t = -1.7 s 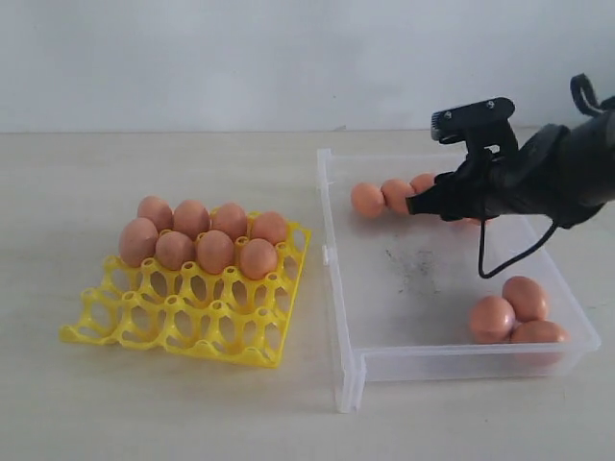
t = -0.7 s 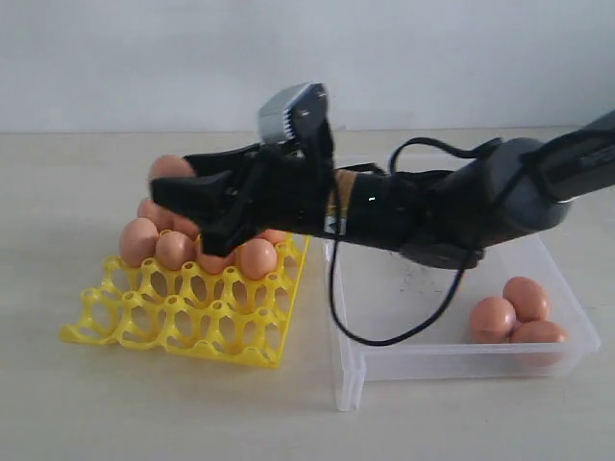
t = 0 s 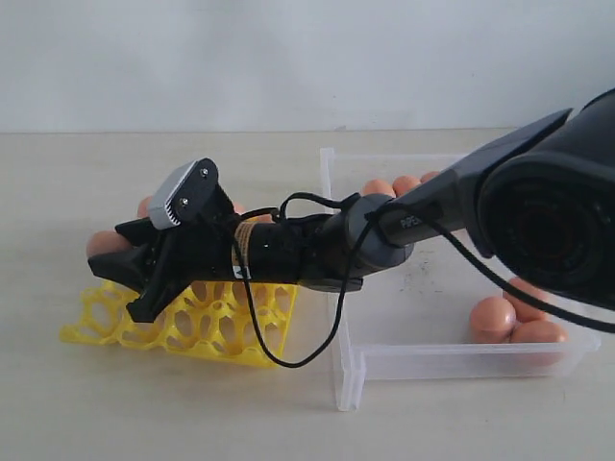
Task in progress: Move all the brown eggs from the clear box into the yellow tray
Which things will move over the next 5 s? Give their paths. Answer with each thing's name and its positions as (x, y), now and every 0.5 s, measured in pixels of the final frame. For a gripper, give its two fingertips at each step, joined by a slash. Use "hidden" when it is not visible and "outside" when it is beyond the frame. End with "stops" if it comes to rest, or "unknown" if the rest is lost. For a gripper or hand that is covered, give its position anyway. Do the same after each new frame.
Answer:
brown egg: (109, 251) (106, 259) (114, 267) stops
robot's right gripper: (95, 265)/(118, 237) (92, 272)/(116, 244) (85, 277)/(120, 241) (75, 242)/(115, 204) (11, 154)/(12, 153) (263, 141)/(263, 141) (421, 166)/(422, 165) (466, 257)/(493, 253) (470, 311)/(513, 311) (467, 320)/(511, 320) (466, 319)/(506, 316)

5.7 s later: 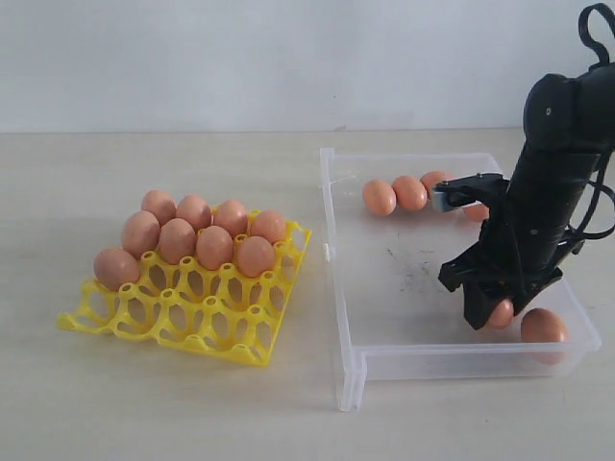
brown egg: (495, 309) (495, 307) (496, 307) (478, 286) (429, 236) (402, 220) hidden hidden (241, 137) (165, 227) (152, 257)
brown egg: hidden hidden (517, 278) (513, 271) (505, 263) stops
robot's right gripper: (473, 322)/(507, 310) (461, 288)/(497, 279) (467, 296)/(501, 284) (466, 311)/(494, 299) (400, 224)/(427, 218) (370, 207)/(393, 191) (427, 198)/(455, 180) (362, 110)/(395, 106) (193, 130)/(223, 124) (129, 239)/(151, 215) (116, 277)/(135, 245)

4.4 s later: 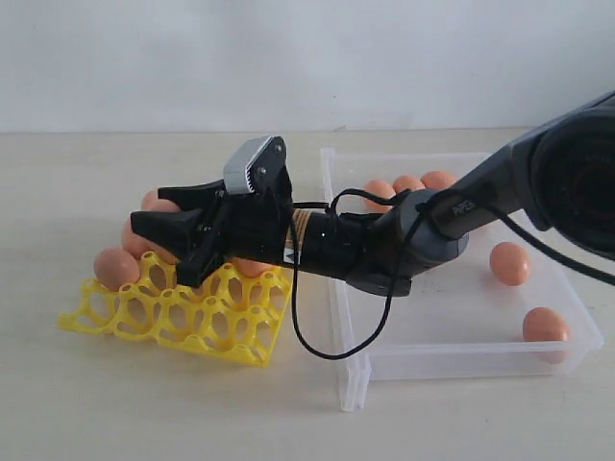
brown egg: (117, 268) (117, 268) (118, 267) (122, 264) (139, 255) stops
brown egg: (167, 221) (154, 251) (153, 255) (154, 262) (176, 256) (181, 255) stops
yellow egg tray: (194, 292) (194, 292) (195, 291) (199, 284) (211, 264) stops
robot's right gripper: (135, 222)/(158, 201) (108, 286)/(127, 252) (125, 246)/(149, 220) (131, 271)/(151, 243) (118, 256)/(163, 210) (205, 142)/(263, 105) (237, 142)/(303, 89) (267, 227)/(335, 167) (350, 294)/(417, 203) (388, 287)/(459, 203) (388, 287)/(459, 203)

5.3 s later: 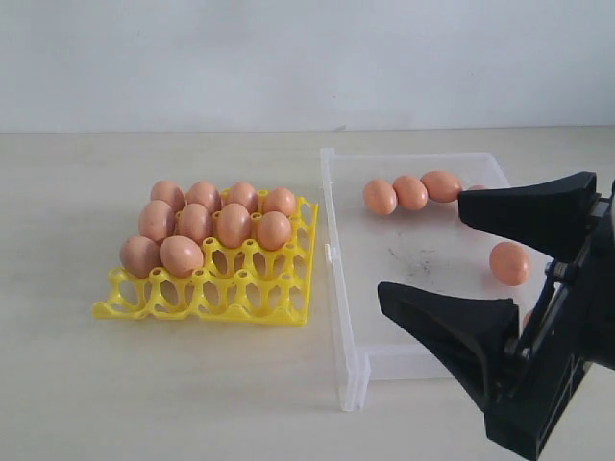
robot's right gripper: (388, 287)/(459, 203) (369, 286)/(438, 192) (330, 292)/(396, 163) (330, 286)/(395, 169) (384, 172)/(385, 170) (446, 148)/(446, 148) (365, 162)/(394, 152) (371, 180)/(399, 169) (365, 189)/(392, 179) (362, 202)/(389, 193) (360, 203)/(383, 194)

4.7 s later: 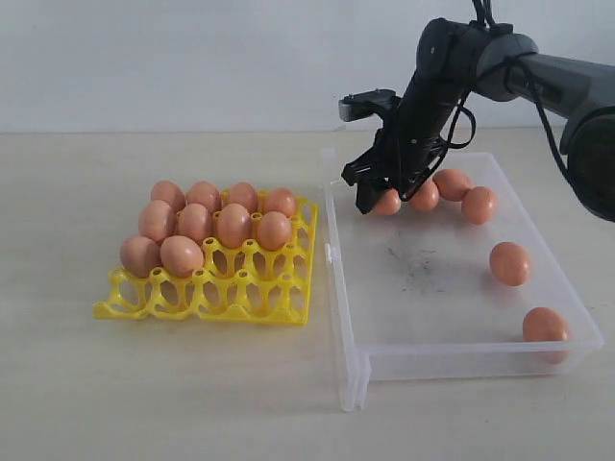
brown egg: (384, 198) (365, 186) (383, 167) (349, 123) hidden (226, 137) (225, 194) (223, 248) (219, 249) (221, 250) (225, 254)
brown egg: (509, 263) (507, 261) (493, 256) (486, 251) (492, 249) stops
clear plastic box: (451, 271) (447, 266) (439, 260) (434, 256) stops
robot's right gripper: (361, 207)/(388, 197) (339, 188)/(362, 182) (352, 192)/(375, 184) (330, 123)/(360, 111) (306, 81)/(339, 79) (195, 146)/(221, 133) (188, 187)/(211, 166) (207, 265)/(223, 237) (196, 263)/(211, 234) (204, 259)/(221, 232) (194, 252)/(223, 213)

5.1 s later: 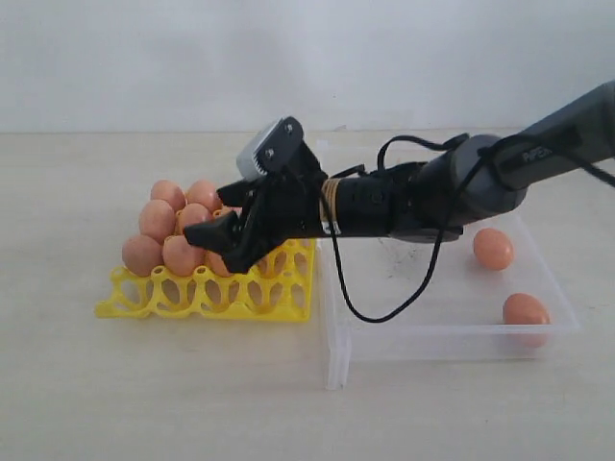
brown egg: (492, 249) (492, 249) (492, 249) (492, 249) (491, 254) (481, 267) (462, 240) (445, 175) (352, 179) (248, 232) (254, 251)
robot's right gripper: (189, 230)/(220, 193) (372, 121)/(373, 120) (462, 166)/(462, 166) (473, 243)/(507, 232) (472, 249)/(507, 240) (452, 277)/(496, 271) (417, 240)/(447, 236) (423, 167)/(454, 164) (291, 189)/(308, 174) (227, 241)/(244, 217) (235, 262)/(250, 237)

